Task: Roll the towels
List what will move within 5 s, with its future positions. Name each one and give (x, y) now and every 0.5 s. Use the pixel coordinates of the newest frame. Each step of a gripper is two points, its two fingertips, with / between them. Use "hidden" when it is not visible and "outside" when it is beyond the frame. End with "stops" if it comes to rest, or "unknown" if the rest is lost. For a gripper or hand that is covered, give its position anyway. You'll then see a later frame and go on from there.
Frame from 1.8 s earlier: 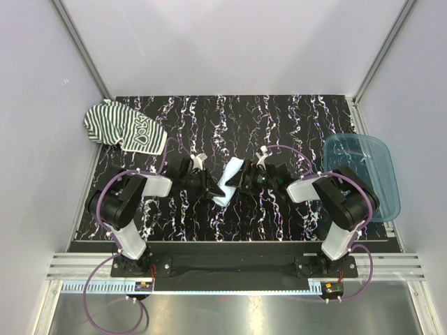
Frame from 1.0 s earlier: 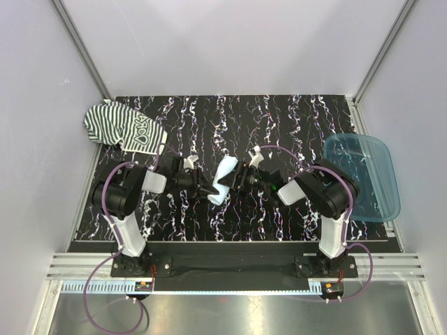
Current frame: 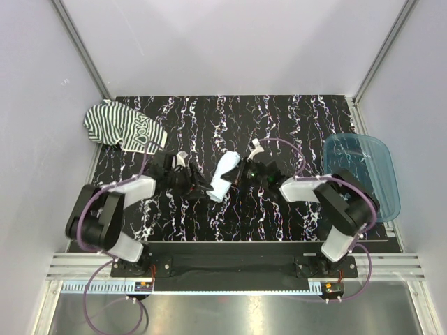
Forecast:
light blue rolled towel: (223, 176) (275, 125) (334, 127) (358, 136) (359, 146) (356, 155) stops
robot's left gripper: (204, 195)/(212, 188) (186, 186)/(199, 182) (181, 185)/(193, 185) (180, 184)/(193, 184) (181, 185)/(193, 185) (181, 184)/(194, 184) (181, 184)/(194, 184) (181, 184)/(194, 184) (181, 184)/(194, 184) (181, 184)/(194, 184) (168, 180)/(183, 176)
robot's right gripper: (225, 177)/(225, 177) (275, 128)/(275, 128) (340, 128)/(340, 129) (362, 138)/(362, 138) (357, 145)/(357, 145) (352, 161)/(352, 162) (355, 162)/(355, 162) (353, 155)/(355, 159) (352, 151)/(359, 169) (359, 143)/(367, 163) (318, 127)/(333, 143)

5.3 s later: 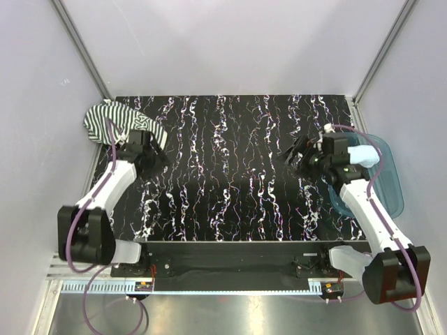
green and white striped towel: (124, 128) (124, 128) (125, 128) (131, 130) (136, 131) (138, 133) (138, 132) (140, 132) (154, 136) (183, 148) (196, 154)
robot's left gripper: (155, 174)/(168, 164) (151, 156)/(161, 146) (160, 150)/(162, 148) (174, 150)/(174, 150) (244, 173)/(244, 173) (178, 126)/(195, 122) (175, 152)/(191, 152) (181, 153)/(191, 152) (193, 156)/(193, 156) (257, 177)/(264, 177) (226, 161)/(247, 159)
robot's right gripper: (278, 159)/(295, 171) (274, 169)/(291, 180) (274, 173)/(291, 183) (274, 175)/(291, 185) (276, 176)/(294, 186) (273, 175)/(290, 186) (274, 175)/(291, 186) (274, 175)/(291, 186) (274, 175)/(291, 186) (280, 179)/(299, 189) (277, 187)/(295, 198)

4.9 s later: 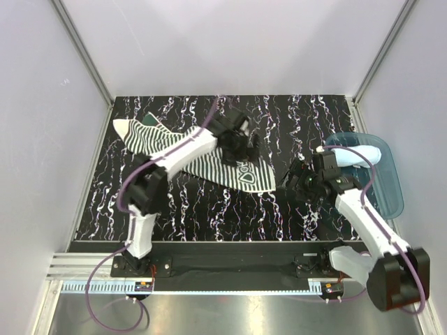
green and white striped towel: (196, 154) (196, 154) (194, 148) (211, 131) (241, 148) (241, 149) (242, 151) (241, 157) (238, 164) (236, 172) (236, 172)
robot's left gripper: (237, 166)/(258, 165) (164, 167)/(185, 159) (151, 180)/(173, 171) (145, 181)/(165, 170) (170, 181)/(188, 173) (186, 165)/(204, 157) (198, 153)/(198, 153) (175, 111)/(175, 111) (169, 135)/(187, 133) (157, 158)/(177, 154) (167, 163)/(184, 157)
robot's right gripper: (278, 186)/(296, 197) (270, 183)/(285, 191) (264, 184)/(264, 184) (265, 73)/(265, 73) (270, 111)/(270, 111) (273, 115)/(273, 115) (277, 118)/(277, 118) (300, 124)/(300, 124) (291, 137)/(291, 137) stops

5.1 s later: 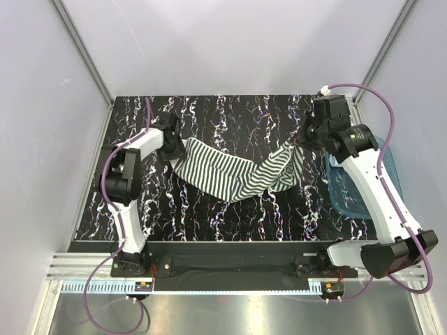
robot's left gripper: (171, 164)/(183, 160) (172, 159)/(172, 159) (148, 129)/(157, 128) (166, 153)/(180, 153) (149, 166)/(163, 161) (157, 173)/(171, 166) (171, 157)/(171, 157) (154, 164)/(172, 155) (158, 163)/(173, 152) (167, 157)/(170, 154) (154, 138)/(156, 136)
robot's right gripper: (293, 141)/(293, 141) (298, 142)/(298, 142) (304, 142)/(304, 142) (302, 144)/(302, 144) (301, 146)/(301, 146) (301, 150)/(301, 150) (302, 150)/(302, 150) (300, 154)/(300, 154) (299, 155)/(299, 155) (297, 155)/(297, 155) (295, 156)/(295, 156)

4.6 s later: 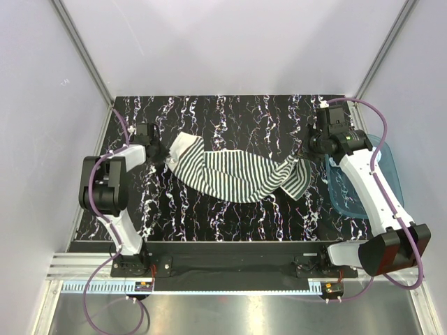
green and white striped towel: (237, 172) (229, 168) (219, 170) (217, 170) (224, 175) (226, 176) (224, 174) (212, 159) (202, 149) (199, 161) (211, 129)
robot's left gripper: (167, 156)/(168, 155) (149, 137)/(151, 136) (174, 121)/(186, 121) (136, 155)/(154, 149) (133, 143)/(148, 136) (140, 154)/(154, 147) (150, 148)/(150, 148) (145, 109)/(145, 109) (144, 75)/(144, 75) (154, 95)/(154, 95) (151, 84)/(151, 84)
robot's right gripper: (297, 155)/(297, 155) (293, 156)/(293, 156) (291, 160)/(291, 160) (287, 176)/(293, 178) (283, 152)/(305, 161) (286, 154)/(307, 164) (286, 155)/(307, 164) (277, 158)/(297, 167) (264, 157)/(279, 167) (252, 161)/(256, 165) (261, 114)/(261, 114)

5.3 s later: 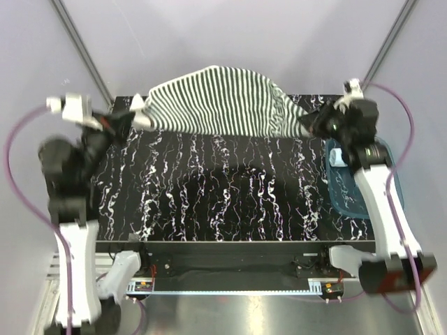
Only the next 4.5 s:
green and white striped towel: (221, 105) (225, 170) (226, 179) (226, 179) (227, 177) (228, 175) (229, 173) (228, 171) (216, 154) (217, 187)
robot's left gripper: (134, 110)/(134, 110) (141, 164)/(141, 164) (131, 173)/(139, 168) (133, 173)/(140, 168) (132, 173)/(139, 168) (129, 175)/(140, 167) (132, 183)/(143, 175) (144, 174)/(144, 174) (119, 135)/(119, 135) (101, 126)/(101, 126)
robot's right gripper: (298, 119)/(302, 121) (290, 148)/(308, 160) (280, 160)/(298, 170) (282, 166)/(289, 169) (285, 168)/(285, 168) (291, 141)/(291, 141) (293, 144)/(293, 144) (291, 147)/(291, 147) (313, 123)/(313, 123) (353, 127)/(353, 127)

